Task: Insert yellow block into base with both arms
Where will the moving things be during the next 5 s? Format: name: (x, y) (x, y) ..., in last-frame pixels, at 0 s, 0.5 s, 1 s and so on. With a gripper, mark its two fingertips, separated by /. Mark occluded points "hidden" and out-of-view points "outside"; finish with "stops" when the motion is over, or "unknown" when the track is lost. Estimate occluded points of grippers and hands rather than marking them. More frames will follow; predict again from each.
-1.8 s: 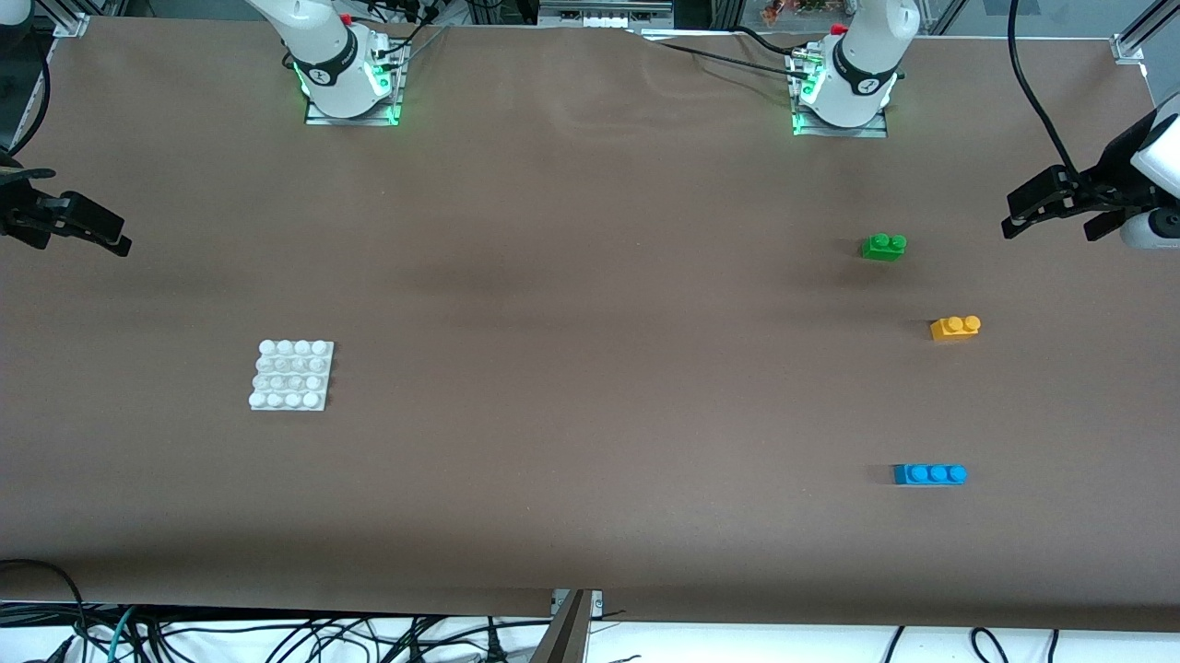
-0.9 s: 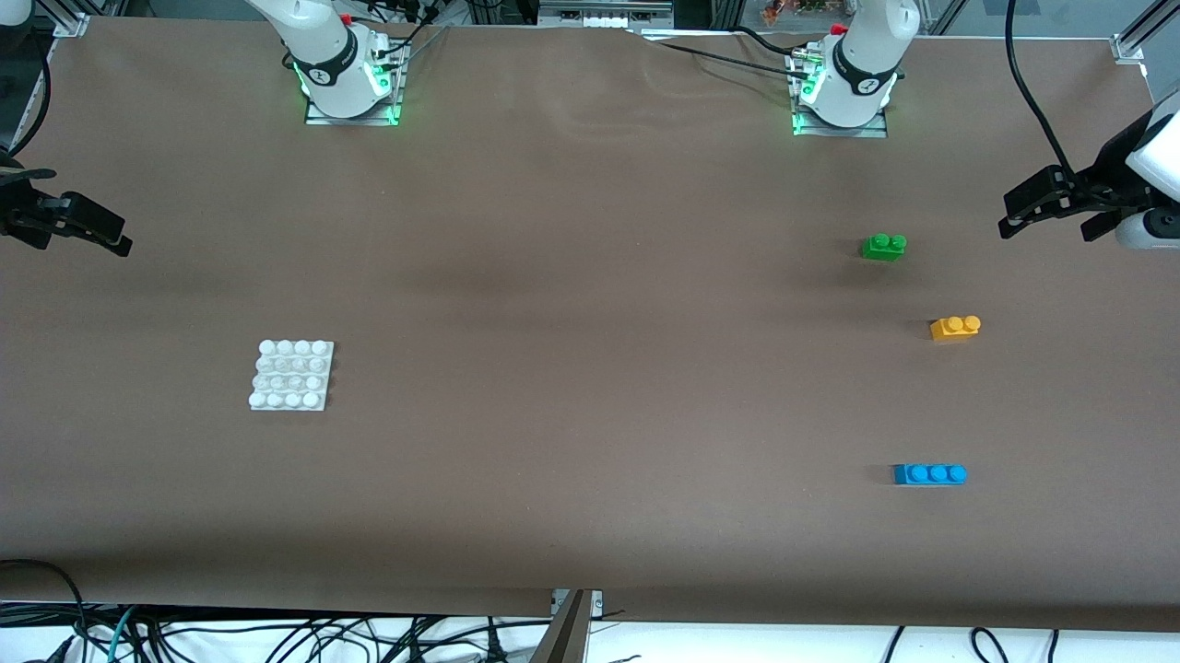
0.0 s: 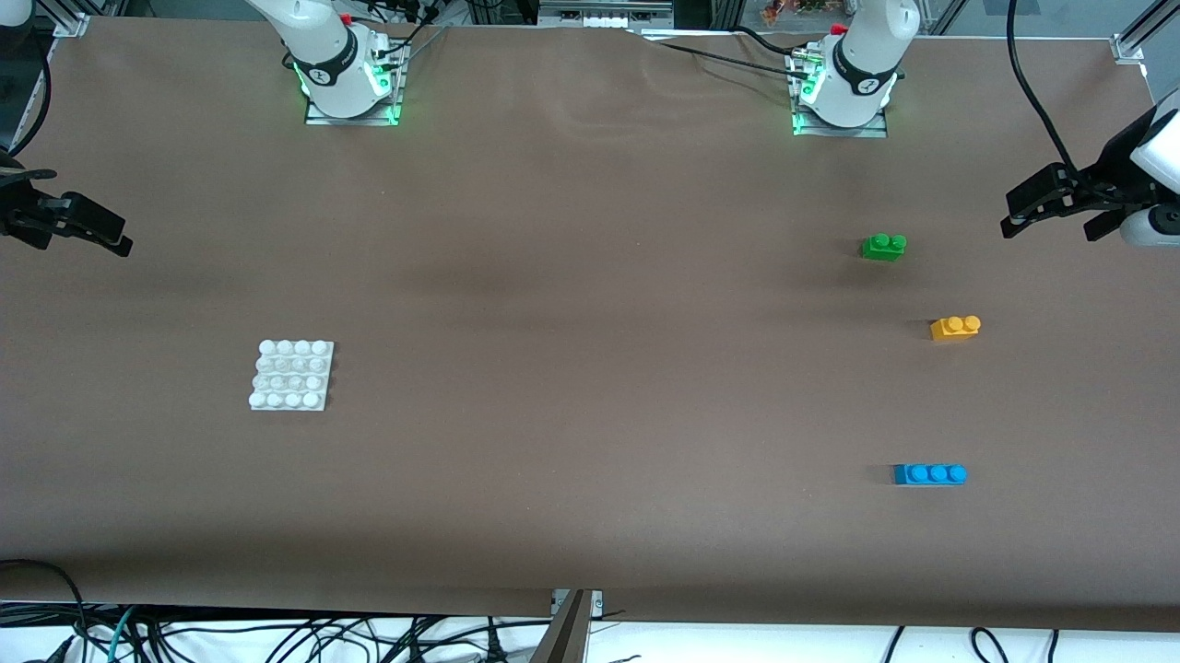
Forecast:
robot's right gripper: (50, 242)/(124, 249) (50, 242)/(124, 249) (50, 242)/(125, 249) (51, 243)/(125, 249) (51, 243)/(125, 249) (51, 243)/(125, 250) (94, 264)/(162, 270) (172, 340)/(226, 347) (203, 364)/(249, 374) (225, 373)/(267, 384) (238, 368)/(278, 380)

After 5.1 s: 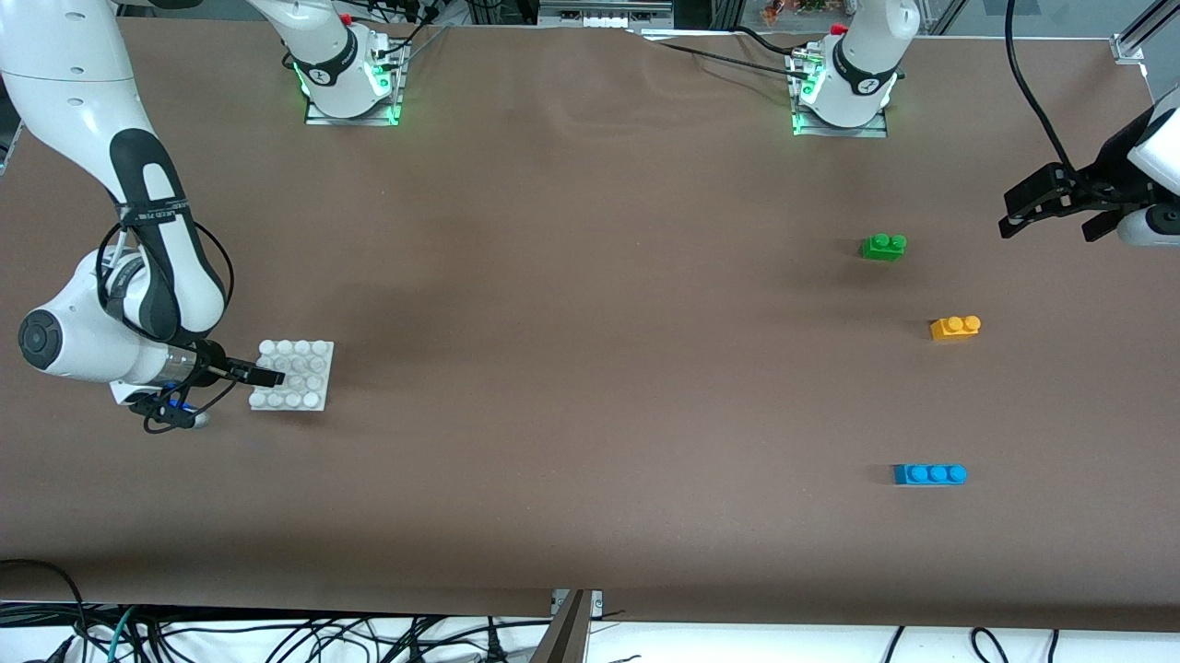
white studded base plate: (291, 376) (291, 376) (291, 376) (291, 376) (296, 376) (317, 376) (338, 376) (364, 376) (386, 375) (406, 372) (424, 368)
robot's right gripper: (240, 366)/(279, 378) (243, 357)/(280, 367) (250, 358)/(285, 369) (258, 361)/(285, 370) (262, 363)/(288, 370) (284, 365)/(310, 370) (303, 366)/(330, 370) (330, 366)/(357, 371) (352, 366)/(379, 370) (372, 362)/(400, 367) (388, 359)/(416, 364)

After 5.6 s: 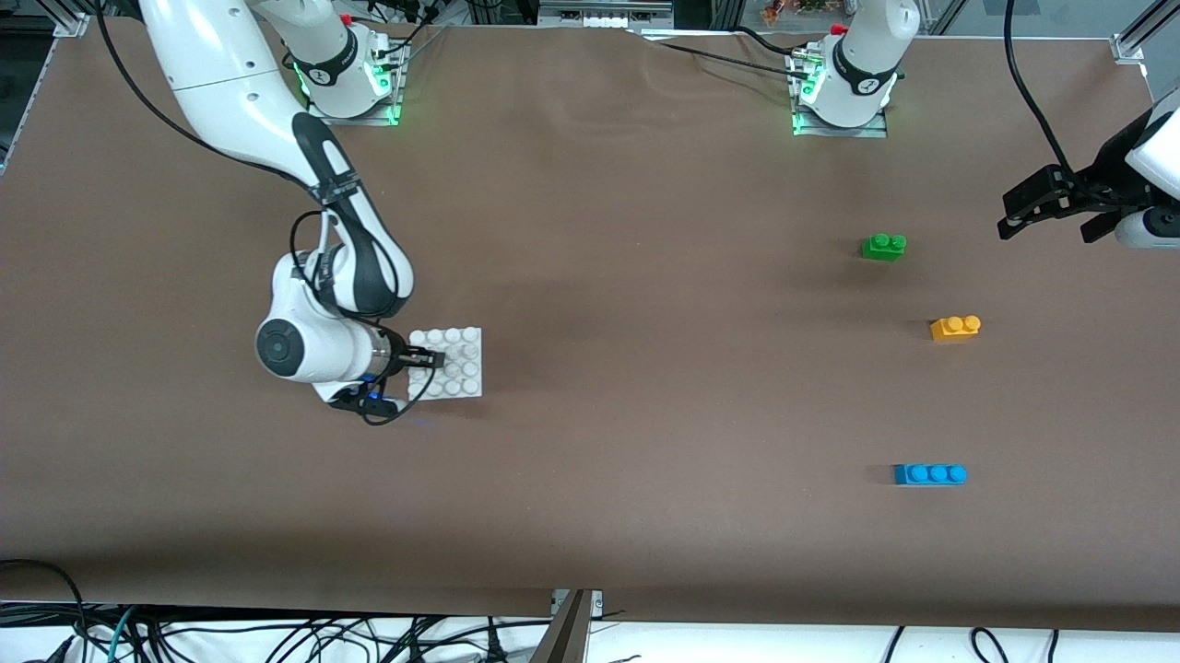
white studded base plate: (444, 363) (466, 359) (491, 358) (516, 357) (541, 356) (565, 355) (589, 352) (609, 346) stops
robot's left gripper: (1004, 231)/(1080, 233) (1006, 231)/(1082, 233) (1002, 235)/(1076, 236) (991, 240)/(1063, 241) (988, 236)/(1060, 237) (975, 246)/(1045, 247) (958, 252)/(1028, 255) (961, 281)/(1031, 281) (961, 299)/(1028, 298) (953, 311)/(1016, 310) (964, 332)/(1021, 336)
robot's right gripper: (411, 354)/(439, 358) (430, 350)/(458, 355) (455, 349)/(484, 353) (478, 346)/(508, 351) (508, 345)/(538, 351) (532, 342)/(561, 348) (554, 340)/(584, 346) (575, 336)/(604, 341) (578, 334)/(614, 340) (567, 340)/(613, 347) (473, 349)/(523, 356)

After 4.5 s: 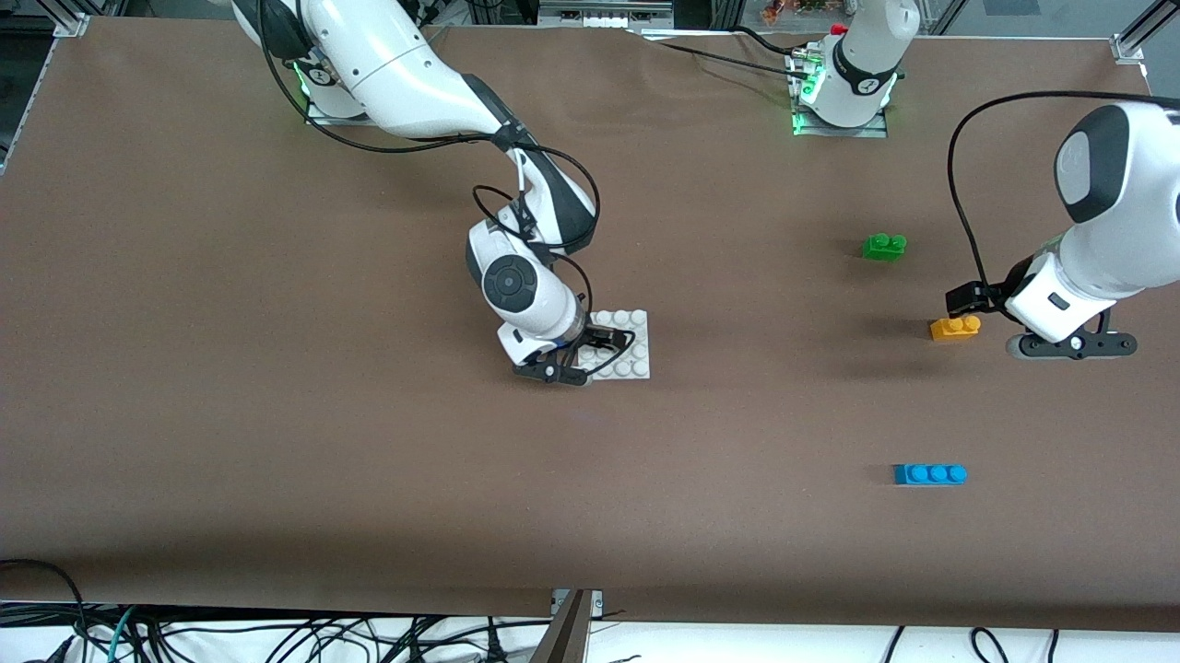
yellow block: (955, 328) (955, 328) (955, 328) (955, 328) (955, 328) (956, 328) (957, 328) (959, 328) (962, 328) (899, 332) (834, 337)
robot's left gripper: (954, 311)/(1017, 310) (964, 332)/(1021, 336) (949, 329)/(998, 334) (938, 326)/(986, 331) (935, 328)/(979, 333) (941, 328)/(989, 333) (945, 328)/(991, 332) (947, 327)/(986, 331) (951, 327)/(985, 330) (944, 334)/(982, 341) (824, 332)/(863, 342)
robot's right gripper: (569, 339)/(614, 346) (477, 349)/(527, 356) (369, 360)/(423, 365) (260, 362)/(320, 366) (129, 295)/(199, 302) (62, 225)/(132, 239) (68, 226)/(135, 241) (72, 236)/(138, 251) stops

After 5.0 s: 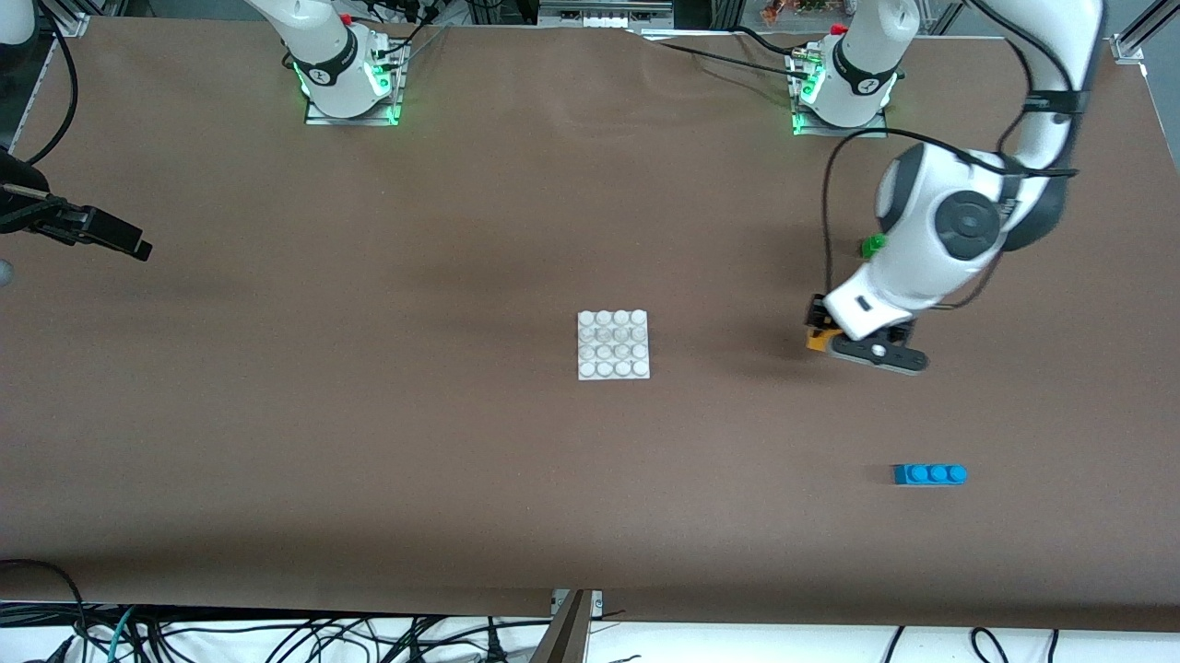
yellow block: (830, 337) (723, 320) hidden hidden hidden hidden hidden hidden hidden hidden (618, 326)
robot's left gripper: (815, 331)/(854, 340) (699, 315)/(737, 318) (617, 321)/(653, 321) (599, 322)/(634, 320) (595, 322)/(629, 319) (593, 325)/(628, 322) (597, 328)/(632, 325) (597, 328)/(632, 325) (599, 329)/(633, 325) (600, 326)/(642, 319) (638, 314)/(691, 305)

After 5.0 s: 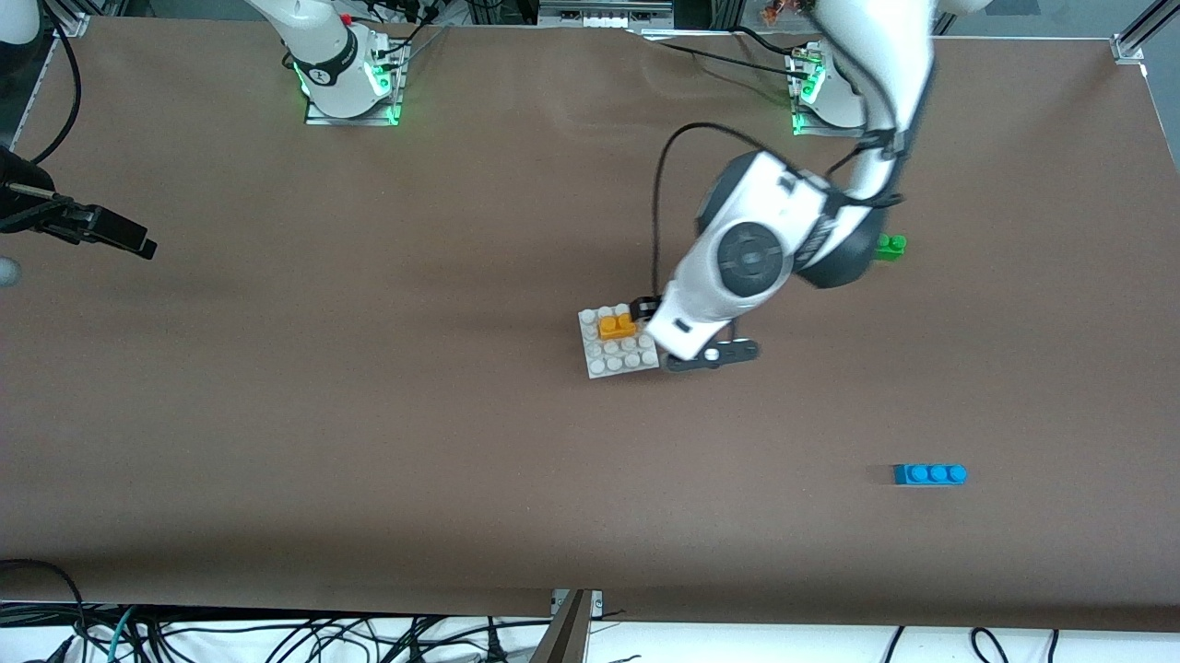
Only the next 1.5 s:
robot's left gripper: (645, 313)/(700, 305) (776, 270)/(837, 268) (888, 231)/(957, 235) (951, 205)/(1022, 212)

